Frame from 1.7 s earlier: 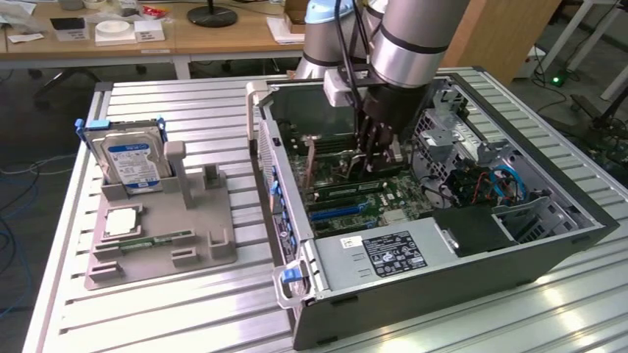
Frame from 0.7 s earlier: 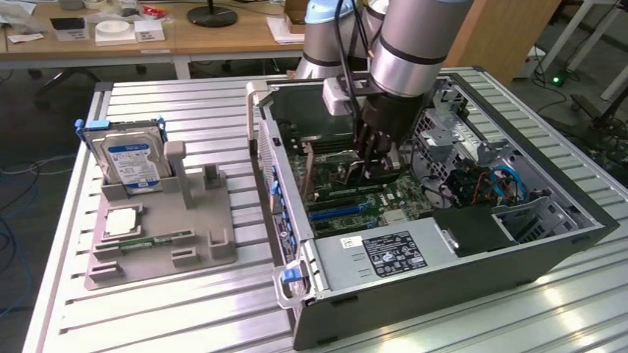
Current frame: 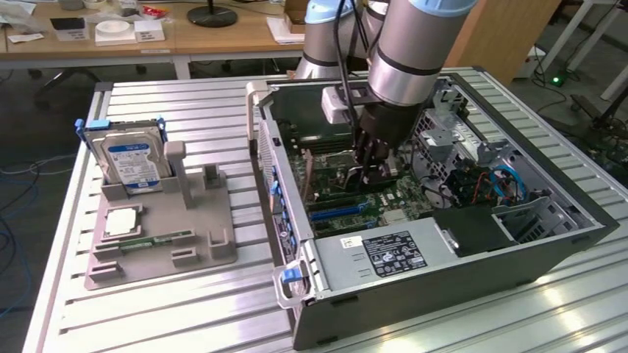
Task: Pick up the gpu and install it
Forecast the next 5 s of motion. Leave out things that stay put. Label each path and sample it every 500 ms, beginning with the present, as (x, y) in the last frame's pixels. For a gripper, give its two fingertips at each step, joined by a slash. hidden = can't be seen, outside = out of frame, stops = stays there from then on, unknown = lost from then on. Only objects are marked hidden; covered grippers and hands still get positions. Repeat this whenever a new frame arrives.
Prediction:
graphics card: (351, 172) (350, 176) (349, 179) (347, 181) (346, 183) (345, 185) (343, 186) stops
gripper: (358, 179)/(361, 187) (357, 182)/(360, 191) (355, 185)/(358, 193) (354, 186)/(357, 194) (354, 188)/(357, 197) (352, 190)/(355, 199) stops

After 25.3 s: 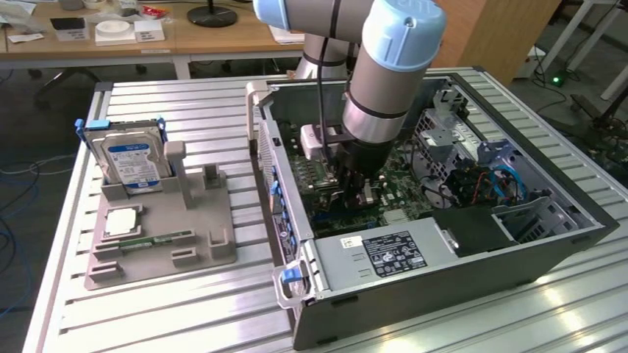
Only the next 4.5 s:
gripper: (340, 202)/(343, 210) (340, 202)/(343, 210) (340, 202)/(343, 210) (339, 203)/(342, 211) (339, 203)/(342, 211) (339, 203)/(342, 211) (339, 203)/(342, 211) (338, 197)/(343, 212) (338, 193)/(343, 208) (339, 187)/(345, 202)

